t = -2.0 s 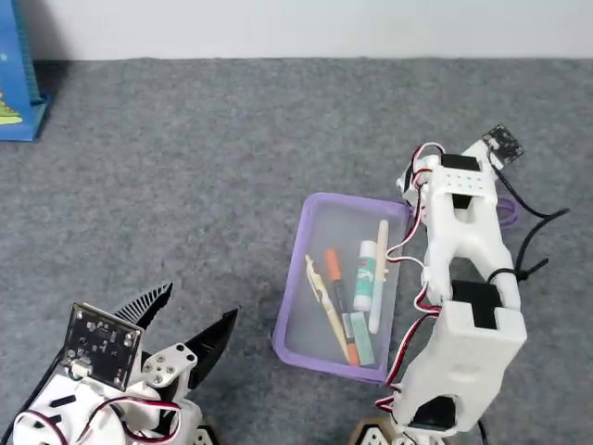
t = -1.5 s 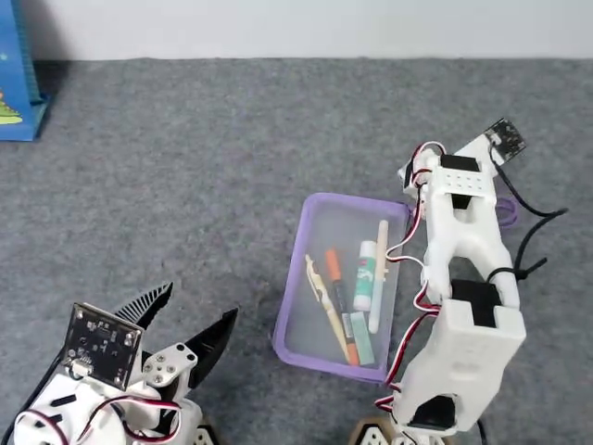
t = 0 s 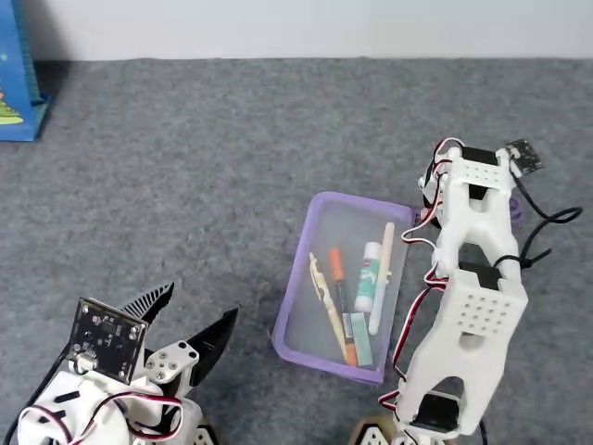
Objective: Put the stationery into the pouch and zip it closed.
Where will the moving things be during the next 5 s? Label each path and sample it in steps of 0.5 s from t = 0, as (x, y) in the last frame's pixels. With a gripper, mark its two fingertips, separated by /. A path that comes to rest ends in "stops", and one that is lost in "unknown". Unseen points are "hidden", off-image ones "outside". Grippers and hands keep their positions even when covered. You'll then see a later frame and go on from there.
translucent purple-edged zipper pouch: (345, 286) (347, 286) (333, 283) (312, 293) (320, 314) (329, 335) (334, 354) (339, 373) (337, 368) (336, 358) (338, 345)
left gripper: (173, 283)/(238, 309) (173, 283)/(238, 309) (170, 284)/(236, 310) (158, 288)/(231, 319) (173, 290)/(249, 340) (189, 292)/(267, 361) (209, 310)/(276, 390) (230, 327)/(284, 419) (263, 342)/(303, 428) (286, 350)/(307, 407) (289, 349)/(297, 366)
right gripper: (430, 209)/(438, 219) (426, 176)/(437, 182) (395, 144)/(412, 142) (343, 177)/(373, 171) (349, 230)/(382, 221) (356, 283)/(390, 272) (352, 299)/(386, 287) (348, 315)/(382, 302) (343, 319)/(376, 303) (339, 322)/(372, 305) (365, 301)/(400, 290)

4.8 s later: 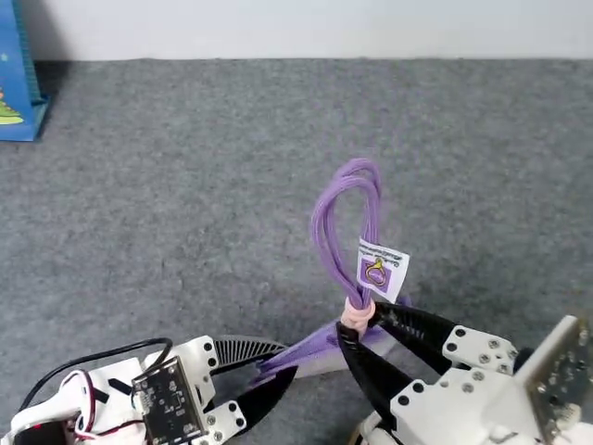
translucent purple-edged zipper pouch: (336, 348) (340, 341) (347, 340) (354, 306) (357, 274) (354, 267) stops
left gripper: (289, 349)/(297, 366) (288, 350)/(296, 366) (292, 350)/(301, 367) (244, 292)/(284, 317) (202, 244)/(265, 273) (164, 242)/(193, 248) (157, 261)/(165, 264) (167, 271)/(175, 274) (173, 283)/(182, 285) (173, 291)/(182, 293) (173, 291)/(182, 293)
right gripper: (338, 323)/(372, 306) (404, 268)/(440, 267) (481, 256)/(510, 261) (440, 239)/(499, 240) (409, 228)/(494, 223) (398, 250)/(451, 246) (357, 274)/(375, 270) (338, 283)/(354, 280) (330, 301)/(344, 299) (337, 322)/(350, 318) (337, 324)/(350, 321)

